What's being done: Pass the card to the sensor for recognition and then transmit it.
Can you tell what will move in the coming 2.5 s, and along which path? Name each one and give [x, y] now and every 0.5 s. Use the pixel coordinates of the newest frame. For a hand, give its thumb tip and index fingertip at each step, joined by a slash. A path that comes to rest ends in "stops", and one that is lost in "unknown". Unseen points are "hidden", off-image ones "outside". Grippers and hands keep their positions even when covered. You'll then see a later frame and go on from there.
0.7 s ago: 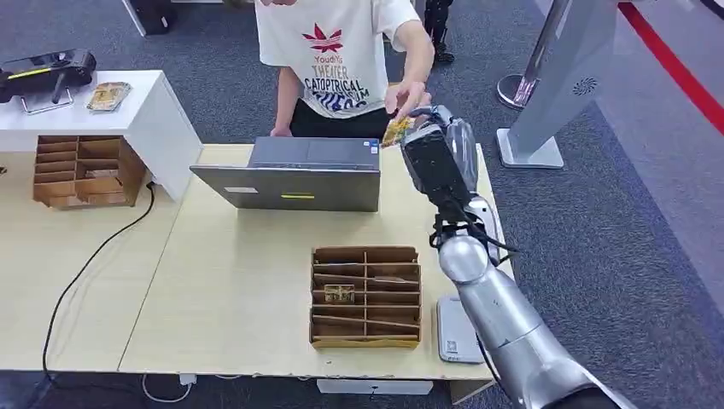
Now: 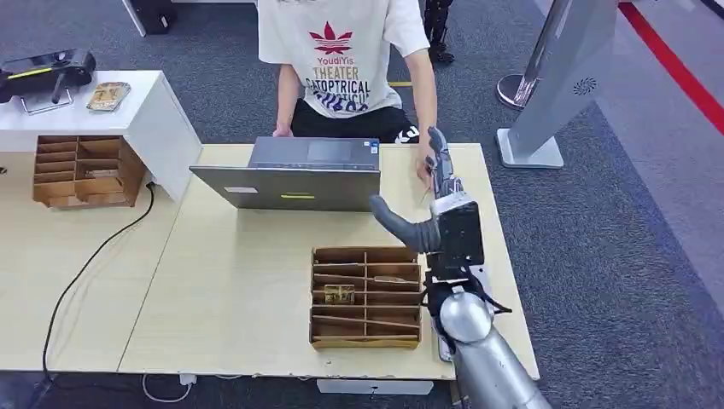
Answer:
yellow printed card: [428, 189] hidden [412, 199] stops
gray robot hand: [374, 201]/[432, 129] [448, 301]/[412, 193] [481, 316]/[387, 250] [470, 342]/[371, 285] [464, 357]/[366, 301] [464, 368]/[366, 310]
human hand on the right: [420, 177]/[428, 189] [412, 181]/[415, 191] [407, 180]/[412, 193] [402, 177]/[409, 189] [373, 156]/[381, 170] [333, 130]/[343, 153]

